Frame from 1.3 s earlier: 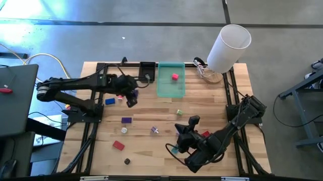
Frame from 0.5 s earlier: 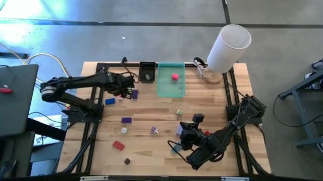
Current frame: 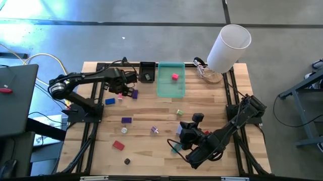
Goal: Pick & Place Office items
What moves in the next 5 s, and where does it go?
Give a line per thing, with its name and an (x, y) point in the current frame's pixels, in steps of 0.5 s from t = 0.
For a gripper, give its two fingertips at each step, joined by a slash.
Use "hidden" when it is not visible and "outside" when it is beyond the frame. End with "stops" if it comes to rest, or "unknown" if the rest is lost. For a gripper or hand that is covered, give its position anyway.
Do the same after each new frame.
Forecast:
small pink and white stamp: (120, 97) (120, 97) (120, 97) (120, 97) (120, 97) hidden hidden (136, 102) (143, 138) (153, 144) (154, 147)
robot's left gripper: (116, 92)/(122, 94) (117, 95)/(123, 97) (117, 95)/(122, 96) (116, 95)/(122, 96) (118, 97)/(123, 98) (118, 96)/(121, 98) (123, 95)/(126, 96) (138, 103)/(138, 106) (146, 143)/(143, 147) (156, 146)/(154, 150) (157, 146)/(155, 150)
robot's right gripper: (181, 122)/(181, 122) (181, 122)/(181, 122) (181, 122)/(181, 122) (181, 122)/(181, 122) (181, 122)/(181, 122) (182, 124)/(182, 124) (180, 129)/(180, 129) (175, 142)/(174, 139) (166, 156)/(160, 146) (158, 150)/(152, 142) (157, 152)/(150, 145)

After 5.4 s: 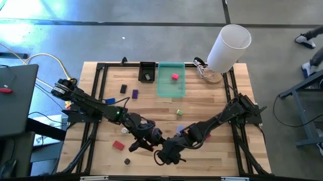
small pink and white stamp: (153, 148) (153, 148) (153, 147) (154, 145) (154, 142) (154, 140) (155, 139) hidden (155, 142) (169, 131) hidden
robot's left gripper: (156, 147)/(154, 150) (156, 147)/(153, 150) (154, 148)/(152, 152) (155, 145)/(153, 148) (155, 141)/(152, 145) (156, 140)/(154, 143) (156, 139)/(155, 142) (157, 139)/(155, 143) (158, 136)/(155, 140) (159, 116)/(159, 120) (144, 101)/(146, 106)
robot's right gripper: (157, 154)/(151, 146) (157, 152)/(152, 145) (157, 153)/(152, 145) (157, 151)/(151, 143) (156, 149)/(152, 140) (156, 148)/(152, 139) (155, 144)/(153, 140) (155, 143)/(153, 139) (157, 143)/(155, 139) (171, 132)/(170, 128) (182, 102)/(183, 97)

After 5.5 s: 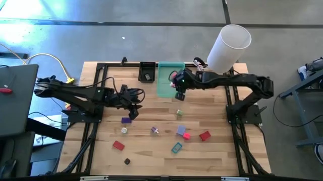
small pink and white stamp: (173, 85) (172, 86) (171, 86) hidden hidden hidden hidden (171, 92) stops
robot's left gripper: (140, 101)/(142, 105) (143, 98)/(145, 103) (144, 99)/(146, 104) (144, 99)/(146, 104) (144, 103)/(146, 107) (144, 103)/(146, 107) (144, 103)/(146, 107) (145, 103)/(147, 108) (147, 105)/(149, 110) stops
robot's right gripper: (174, 87)/(175, 84) (173, 88)/(174, 85) (171, 88)/(173, 84) (172, 86)/(174, 82) (170, 88)/(172, 84) (168, 91)/(170, 85) (168, 87)/(171, 79) (180, 112)/(180, 103) (191, 124)/(192, 116) (181, 130)/(180, 122) (179, 136)/(178, 126)

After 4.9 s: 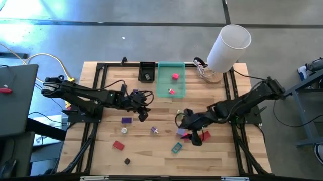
robot's left gripper: (149, 105)/(151, 109) (149, 105)/(151, 109) (149, 106)/(151, 110) (149, 106)/(151, 111) (149, 110)/(151, 115) (149, 111)/(150, 115) (149, 110)/(150, 115) (149, 110)/(150, 115) (148, 113)/(150, 118) (148, 115)/(149, 121) (147, 115)/(148, 121)
robot's right gripper: (181, 138)/(178, 129) (181, 117)/(182, 109) (179, 116)/(182, 109) (179, 117)/(182, 110) (178, 117)/(181, 110) (179, 118)/(181, 111) (180, 117)/(181, 114) (178, 118)/(179, 114) (176, 102)/(177, 98) (176, 83)/(178, 80) (177, 89)/(179, 86)

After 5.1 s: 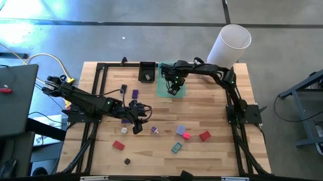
robot's left gripper: (147, 116)/(148, 121) (147, 116)/(148, 121) (147, 116)/(148, 122) (147, 117)/(148, 122) (147, 117)/(148, 122) (146, 121)/(146, 125) (146, 117)/(147, 123) (143, 110)/(145, 119) (118, 95)/(124, 102) (114, 88)/(123, 91) (118, 87)/(126, 88)
robot's right gripper: (177, 90)/(179, 87) (177, 91)/(179, 88) (179, 91)/(181, 88) (178, 91)/(181, 87) (178, 91)/(182, 85) (175, 88)/(179, 80) (171, 95)/(175, 86) (173, 105)/(177, 95) (174, 114)/(178, 105) stops

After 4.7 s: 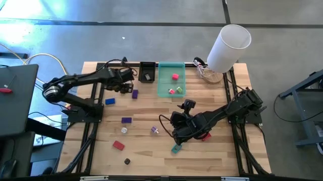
black rectangular eraser: (123, 89) (123, 89) (123, 89) (123, 89) (123, 89) (124, 89) (124, 83) (133, 73) (142, 71) (145, 74) (146, 75)
robot's left gripper: (115, 88)/(124, 89) (118, 88)/(127, 90) (118, 87)/(126, 89) (119, 87)/(126, 88) (119, 90)/(126, 91) (121, 90)/(125, 92) (125, 85)/(128, 86) (140, 71)/(144, 72) (143, 70)/(147, 71) (143, 72)/(148, 73) (145, 72)/(149, 73)

